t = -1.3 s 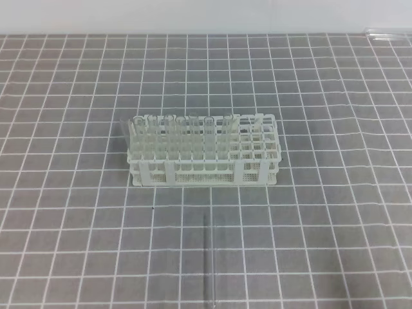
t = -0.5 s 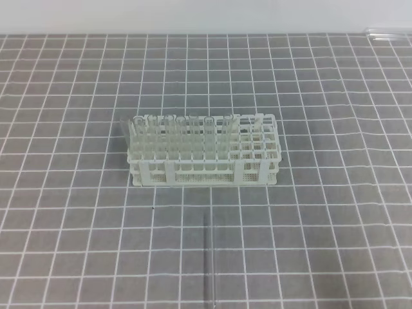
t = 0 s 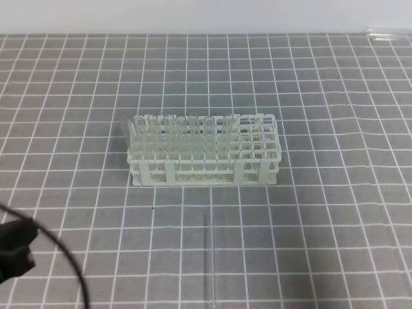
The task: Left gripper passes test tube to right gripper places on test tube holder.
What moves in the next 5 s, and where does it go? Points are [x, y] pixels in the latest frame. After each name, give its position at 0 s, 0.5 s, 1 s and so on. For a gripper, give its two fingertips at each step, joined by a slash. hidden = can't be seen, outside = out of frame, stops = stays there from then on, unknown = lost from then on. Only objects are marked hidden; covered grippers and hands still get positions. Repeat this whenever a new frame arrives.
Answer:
clear glass test tube: [210, 262] [210, 262] [210, 262] [210, 262] [210, 262] [211, 261] [214, 257] [218, 254] [233, 182] [173, 169] [157, 171]
left gripper: outside outside outside [225, 268]/[189, 255] [227, 280]/[193, 268] [227, 289]/[196, 278] [220, 284]/[200, 276] [213, 279]/[203, 274] [220, 209]/[211, 203] [175, 209]/[162, 202] [167, 214]/[152, 207]
right gripper: outside outside outside outside outside outside outside outside outside [335, 238]/[338, 227] [246, 212]/[250, 202]

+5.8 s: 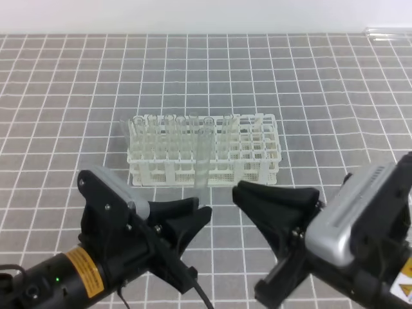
clear glass test tube: [202, 173] [200, 174] [197, 175] [194, 176] [194, 176] [196, 180] [192, 177] [192, 178] [200, 171] [224, 163] [250, 161]
left gripper: [209, 211]/[196, 201] [208, 212]/[194, 203] [206, 213]/[192, 205] [205, 214]/[191, 206] [205, 214]/[191, 206] [204, 216]/[191, 208] [200, 211]/[186, 204] [200, 212]/[186, 204] [202, 218]/[186, 200] [182, 232]/[167, 211] [152, 255]/[142, 241]
right gripper: [234, 194]/[242, 184] [211, 179]/[227, 166] [187, 164]/[211, 148] [164, 149]/[196, 130] [158, 150]/[190, 130] [158, 152]/[186, 134] [160, 153]/[184, 137] [165, 149]/[181, 138] [175, 139]/[189, 129] [199, 129]/[215, 119] [225, 128]/[241, 119]

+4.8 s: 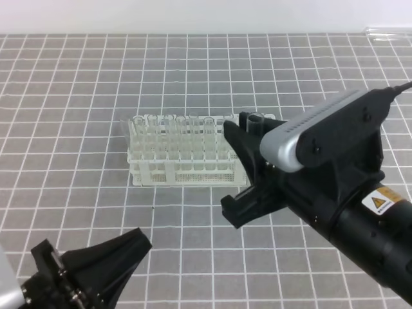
clear glass test tube: [251, 158] [247, 165] [247, 166] [246, 168] [244, 170] [248, 163] [255, 150] [263, 137] [274, 109] [258, 106] [247, 114]
left gripper: [149, 245]/[138, 231] [156, 270]/[148, 256] [180, 252]/[174, 241] [137, 269]/[130, 257] [95, 286]/[86, 273] [76, 292]/[67, 279] [73, 291]/[63, 278] [70, 289]/[60, 278] stops
right gripper: [227, 124]/[243, 115] [223, 133]/[238, 124] [222, 135]/[238, 125] [221, 137]/[236, 127] [219, 139]/[235, 130] [224, 131]/[240, 122] [233, 116]/[249, 107] [242, 101]/[258, 92] [258, 68]/[273, 60] [242, 66]/[256, 60] [232, 75]/[244, 70]

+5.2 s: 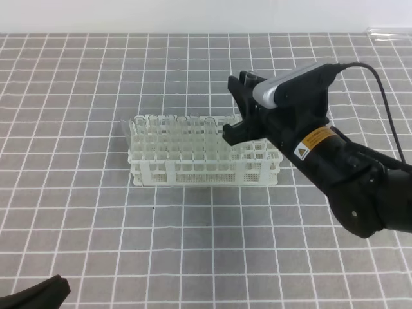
clear glass test tube: [246, 117] [244, 120] [243, 122] [242, 123] [241, 124] [241, 122] [240, 120] [239, 125] [238, 135] [237, 146] [236, 146]
right gripper: [231, 79]/[243, 73] [230, 82]/[242, 77] [228, 86]/[240, 80] [227, 87]/[239, 81] [226, 88]/[238, 82] [226, 85]/[237, 79] [225, 82]/[237, 77] [224, 89]/[236, 83] [223, 93]/[240, 85] [261, 85]/[280, 74] [321, 72]/[329, 61]

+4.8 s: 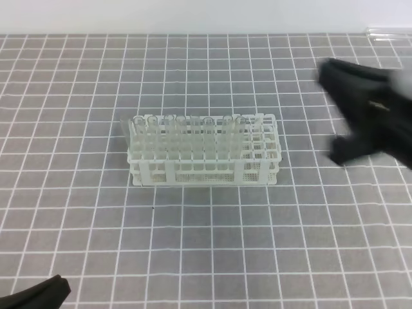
left gripper: [68, 289]/[59, 277] [68, 289]/[59, 277] [64, 288]/[55, 277] [63, 288]/[53, 277] [61, 288]/[51, 277] [60, 288]/[50, 277] [78, 298]/[69, 287] [91, 306]/[83, 295] outside outside outside

